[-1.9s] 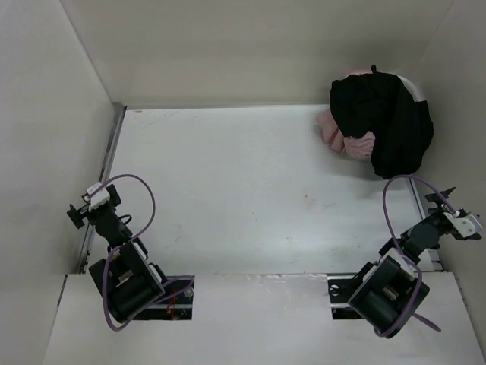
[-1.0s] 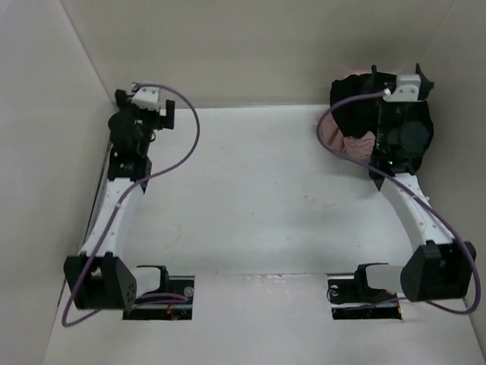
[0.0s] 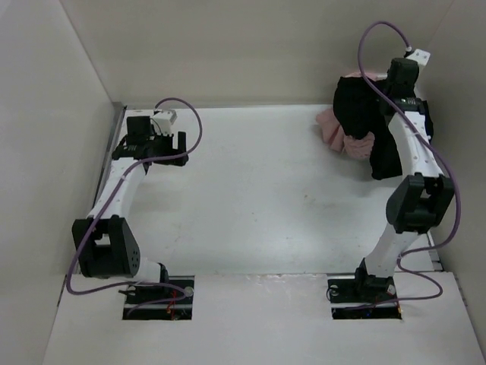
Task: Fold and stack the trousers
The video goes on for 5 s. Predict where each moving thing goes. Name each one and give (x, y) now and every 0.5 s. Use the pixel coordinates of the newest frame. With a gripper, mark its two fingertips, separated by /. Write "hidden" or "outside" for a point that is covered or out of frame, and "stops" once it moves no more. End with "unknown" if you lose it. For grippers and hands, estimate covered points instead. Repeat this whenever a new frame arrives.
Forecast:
black trousers: (384, 121) (315, 137) (255, 171) (241, 179) (241, 179) (241, 179) (265, 191) (277, 195) (277, 192) (245, 154) (211, 141)
robot's left gripper: (167, 154)/(188, 158) (132, 157)/(158, 157) (129, 161)/(156, 162) (155, 195)/(176, 198) (144, 194)/(167, 195) (109, 203)/(135, 197) (103, 198)/(129, 192) (165, 178)/(186, 189) (207, 173)/(224, 181) (226, 181)/(227, 181) (115, 104)/(117, 104)
robot's right gripper: (392, 93)/(392, 93) (304, 34)/(304, 34) (209, 151)/(232, 137) (219, 228)/(240, 214) (237, 197)/(237, 197) (191, 191)/(213, 182) (228, 234)/(228, 234) (277, 228)/(303, 224) (279, 264)/(304, 260) (299, 233)/(299, 233) (259, 107)/(260, 107)

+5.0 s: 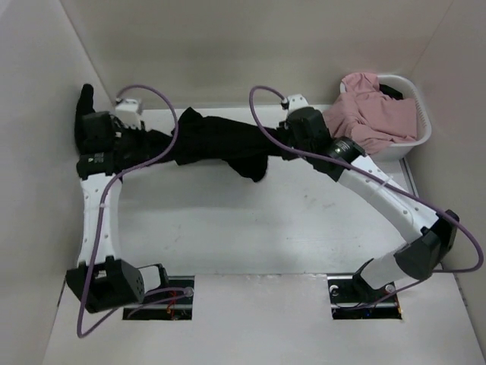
black trousers: (209, 141) (227, 169) (233, 177) (232, 174) (227, 163) (251, 179) (251, 179) (250, 176) (251, 163) (258, 178) (263, 190)
robot's left gripper: (148, 143)/(151, 144) (106, 188)/(127, 191) (107, 167)/(126, 166) (117, 183)/(119, 183) (86, 149)/(90, 150) (91, 168)/(110, 168) (151, 153)/(167, 156) (152, 156)/(153, 156) (81, 119)/(83, 119) (99, 221)/(113, 222) (93, 192)/(113, 196)
robot's right gripper: (282, 145)/(283, 144) (317, 176)/(318, 176) (338, 181)/(339, 181) (338, 178)/(339, 178) (355, 159)/(356, 159) (358, 181)/(359, 181) (352, 190)/(353, 190) (351, 181)/(352, 181) (359, 167)/(360, 168) (343, 203)/(367, 215) (353, 210)/(363, 234)

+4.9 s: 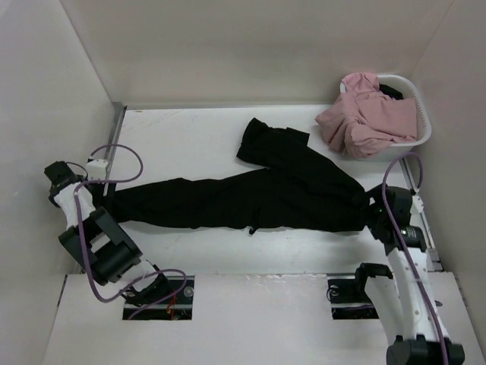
black trousers: (262, 190) (266, 190) (273, 194) (275, 195) (273, 196) (273, 196) (276, 181) (270, 196) (268, 202) stops
robot's left gripper: (89, 204)/(110, 207) (100, 186)/(118, 190) (85, 191)/(103, 193) (123, 195)/(136, 197) (122, 202)/(134, 203) (129, 211)/(130, 211) (108, 140)/(110, 140) (101, 203)/(112, 208) (76, 170)/(97, 183) (192, 105)/(206, 119) (255, 132)/(267, 143)
robot's right gripper: (355, 198)/(368, 221) (359, 217)/(359, 218) (378, 216)/(378, 216) (376, 220)/(376, 220) (376, 221)/(376, 221) (376, 220)/(377, 220) (380, 199)/(381, 199) (383, 213)/(387, 236) (380, 186)/(394, 212) (368, 188)/(382, 211) (361, 192)/(375, 214)

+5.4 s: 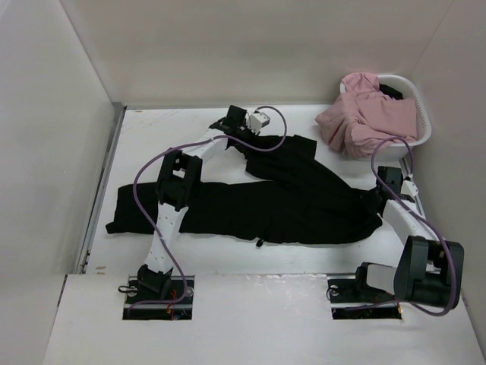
black trousers: (266, 203) (251, 204) (248, 207) (248, 207) (245, 207) (228, 204) (214, 201) (214, 201) (226, 207) (231, 210) (231, 210)
robot's left gripper: (250, 149)/(251, 149) (184, 149)/(190, 155) (183, 130)/(197, 139) (210, 136)/(224, 143) (192, 138)/(193, 138) (113, 146)/(122, 145) (110, 168)/(127, 165) (100, 166)/(118, 163) (89, 175)/(109, 171) (103, 175)/(123, 174) (135, 178)/(138, 179)
robot's right gripper: (365, 202)/(365, 202) (349, 204)/(350, 205) (362, 173)/(382, 192) (338, 184)/(359, 198) (342, 190)/(342, 190) (343, 166)/(350, 172) (311, 181)/(332, 194) (315, 204)/(329, 222) (344, 204)/(350, 219) (334, 174)/(353, 193) (309, 173)/(328, 183)

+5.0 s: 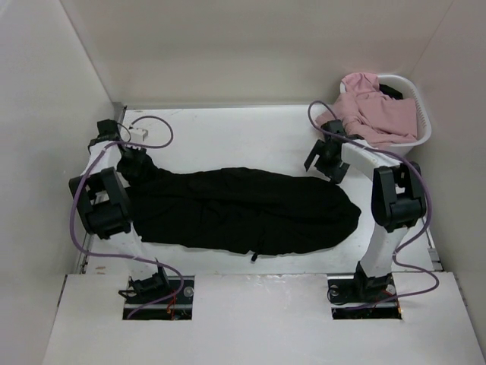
black trousers: (231, 210) (231, 210) (230, 210) (228, 199) (225, 199) (224, 205) (226, 205) (225, 206) (217, 208) stops
robot's left gripper: (129, 173)/(139, 175) (121, 163)/(123, 163) (112, 175)/(113, 175) (104, 164)/(105, 164) (123, 194)/(124, 194) (125, 198)/(126, 198) (116, 196)/(117, 196) (99, 156)/(101, 155) (125, 207)/(127, 207) (121, 209)/(124, 209) (108, 201)/(111, 201)
robot's right gripper: (308, 171)/(328, 182) (314, 185)/(314, 185) (291, 185)/(311, 196) (309, 173)/(309, 173) (316, 198)/(335, 215) (316, 150)/(333, 170) (315, 175)/(320, 179) (325, 153)/(325, 153) (336, 208)/(347, 224) (326, 163)/(344, 183) (338, 195)/(338, 195)

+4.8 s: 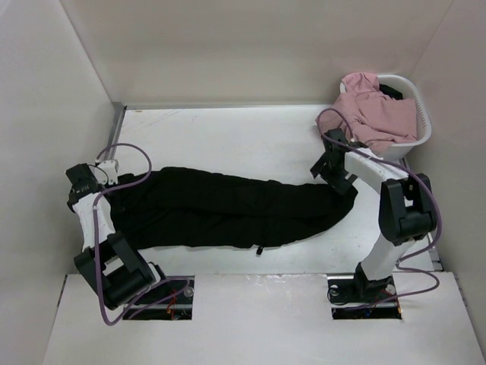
black trousers: (218, 209) (223, 209) (223, 210) (222, 210) (223, 210) (235, 205) (226, 209) (227, 209) (227, 209) (227, 209) (246, 208)
robot's left gripper: (117, 208)/(120, 208) (95, 204)/(102, 203) (125, 169)/(143, 176) (128, 178)/(142, 187) (126, 190)/(128, 191) (84, 146)/(86, 146) (101, 218)/(103, 218) (109, 228)/(111, 228) (99, 217)/(101, 217) (72, 176)/(74, 176) (81, 128)/(82, 128)
robot's right gripper: (318, 178)/(335, 192) (343, 182)/(343, 182) (338, 190)/(339, 191) (339, 191)/(340, 192) (342, 191)/(343, 191) (361, 158)/(362, 159) (363, 189)/(369, 209) (353, 185)/(365, 209) (357, 215)/(357, 215) (359, 217)/(359, 217) (362, 171)/(362, 171)

